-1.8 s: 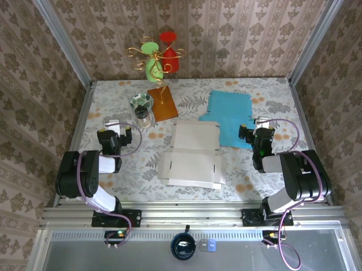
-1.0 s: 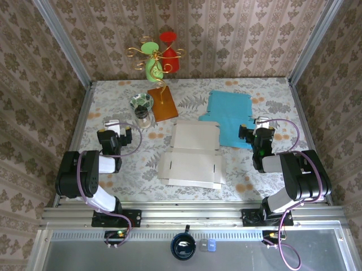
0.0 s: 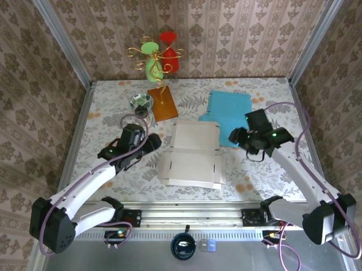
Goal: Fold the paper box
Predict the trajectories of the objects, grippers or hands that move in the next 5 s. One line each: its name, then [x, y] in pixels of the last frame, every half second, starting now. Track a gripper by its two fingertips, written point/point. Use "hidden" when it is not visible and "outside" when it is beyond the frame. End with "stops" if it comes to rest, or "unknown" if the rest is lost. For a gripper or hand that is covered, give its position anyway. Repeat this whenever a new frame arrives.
white cardboard box blank: [193, 155] [193, 155] [195, 154] [202, 149] [207, 145] [207, 145] [207, 145] [206, 140] [206, 136] [206, 132] [205, 123]
robot's left gripper: [146, 145]/[157, 139] [157, 167]/[164, 162] [160, 166]/[165, 162] [172, 156]/[176, 151] [173, 152]/[179, 147] [178, 150]/[183, 146] [179, 151]/[184, 147] [180, 152]/[184, 148] [181, 151]/[185, 148] [182, 151]/[185, 148] [173, 139]/[180, 134]
robot's right gripper: [233, 138]/[243, 144] [209, 178]/[220, 192] [206, 167]/[212, 183] [218, 160]/[222, 175] [229, 145]/[234, 159] [219, 167]/[225, 182] [215, 163]/[219, 176] [214, 157]/[217, 169] [216, 153]/[218, 161] [215, 153]/[216, 155] [213, 128]/[213, 129]

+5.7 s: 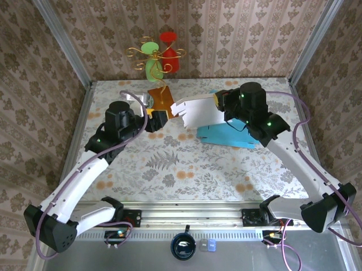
white cardboard box blank: [204, 110] [208, 116] [208, 115] [207, 116] [205, 122] [203, 130] [203, 130] [201, 132] [198, 135] [202, 139] [206, 144]
robot's left gripper: [154, 111]/[166, 112] [168, 108]/[180, 118] [180, 105]/[187, 113] [186, 113]/[186, 113] [178, 119]/[178, 120] [177, 122]/[178, 122] [177, 122]/[178, 123] [177, 122]/[177, 122] [153, 121]/[162, 122] [149, 116]/[157, 114] [171, 120]/[177, 116]
robot's right gripper: [215, 95]/[215, 95] [220, 100]/[220, 100] [220, 100]/[220, 101] [224, 89]/[224, 99] [215, 92]/[215, 106] [202, 93]/[204, 104] [199, 97]/[200, 101] [199, 99]/[200, 100] [205, 108]/[205, 109] [204, 113]/[204, 113] [205, 118]/[205, 118]

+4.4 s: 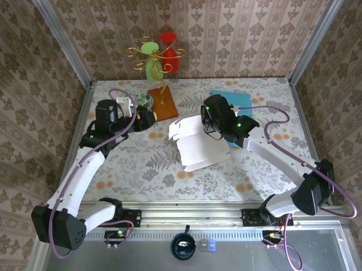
white cardboard box blank: [201, 138] [205, 143] [207, 145] [206, 144] [206, 143] [206, 144] [208, 149] [210, 151] [210, 149] stops
robot's left gripper: [148, 117]/[156, 116] [168, 118]/[174, 116] [175, 121]/[180, 116] [179, 123]/[183, 117] [184, 124]/[187, 119] [184, 123]/[187, 118] [153, 135]/[155, 133] [170, 153]/[173, 150] [178, 149]/[180, 145] [182, 146]/[184, 142] [186, 145]/[187, 140]
robot's right gripper: [204, 112]/[204, 112] [206, 119]/[206, 119] [204, 116]/[204, 117] [204, 116]/[204, 117] [205, 116]/[205, 117] [206, 118]/[206, 119] [211, 123]/[211, 123] [212, 124]/[212, 124] [214, 122]/[214, 122] [218, 118]/[218, 118] [217, 116]/[217, 116]

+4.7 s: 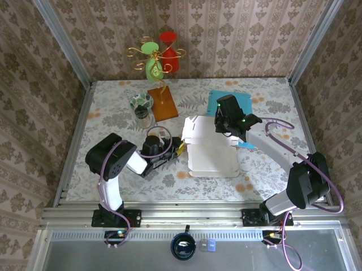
white cardboard box blank: [212, 145] [208, 148] [203, 151] [200, 154] [199, 153] [199, 153] [198, 153] [200, 154] [202, 155] stops
robot's left gripper: [184, 146]/[185, 141] [187, 146]/[188, 140] [167, 151]/[170, 142] [138, 154]/[144, 148] [140, 154]/[146, 151] [152, 154]/[159, 154] [158, 154]/[165, 157] [163, 157]/[170, 161] [167, 160]/[174, 164] [169, 160]/[176, 165] [171, 158]/[177, 163]
robot's right gripper: [218, 116]/[218, 117] [217, 115]/[217, 115] [217, 121]/[217, 122] [196, 127]/[196, 127] [189, 126]/[189, 126] [188, 127]/[188, 128] [187, 127]/[187, 127] [188, 132]/[189, 132] [191, 135]/[191, 135] stops

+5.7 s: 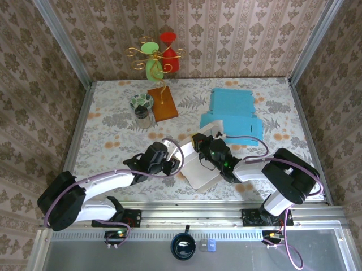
white cardboard box blank: [203, 155] [201, 155] [200, 155] [199, 154] [198, 154] [199, 154] [195, 149] [191, 136] [194, 129] stops
robot's left gripper: [172, 157]/[178, 160] [174, 153]/[180, 156] [173, 152]/[179, 155] [173, 151]/[177, 151] [173, 149]/[176, 150] [174, 148]/[175, 148] [171, 143]/[172, 143] [164, 130]/[165, 130] [173, 125]/[174, 125] stops
robot's right gripper: [192, 135]/[192, 136] [191, 135]/[191, 135] [190, 135]/[190, 135] [190, 134]/[190, 134] [190, 134]/[190, 134] [190, 134]/[190, 136] [207, 118]/[208, 133] [236, 105]/[243, 114] [224, 107]/[232, 109] [219, 107]/[226, 107] [212, 106]/[219, 106]

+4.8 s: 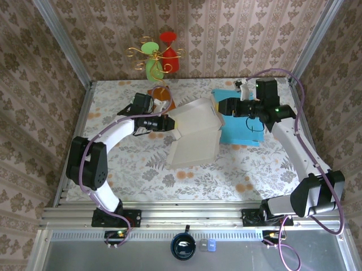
white cardboard box blank: [195, 131] [195, 132] [195, 132] [196, 132] [199, 130] [202, 131] [204, 132] [205, 133] [202, 143] [198, 146] [197, 149]
robot's left gripper: [176, 126]/[177, 126] [176, 127]/[176, 127] [176, 127]/[176, 127] [176, 129]/[177, 129] [176, 128]/[177, 127] [180, 128]/[181, 128] [180, 129]/[181, 129] [181, 130]/[182, 130] [180, 137]/[182, 137] [178, 140]/[180, 140] [177, 142]/[178, 142]
robot's right gripper: [216, 106]/[223, 106] [209, 110]/[216, 109] [206, 113]/[214, 110] [213, 110]/[214, 109] [217, 107]/[217, 107] [220, 105]/[221, 105] [220, 108]/[223, 107] [222, 110]/[223, 110] [223, 124]/[224, 124] [220, 132]/[221, 131] [219, 134]/[220, 134]

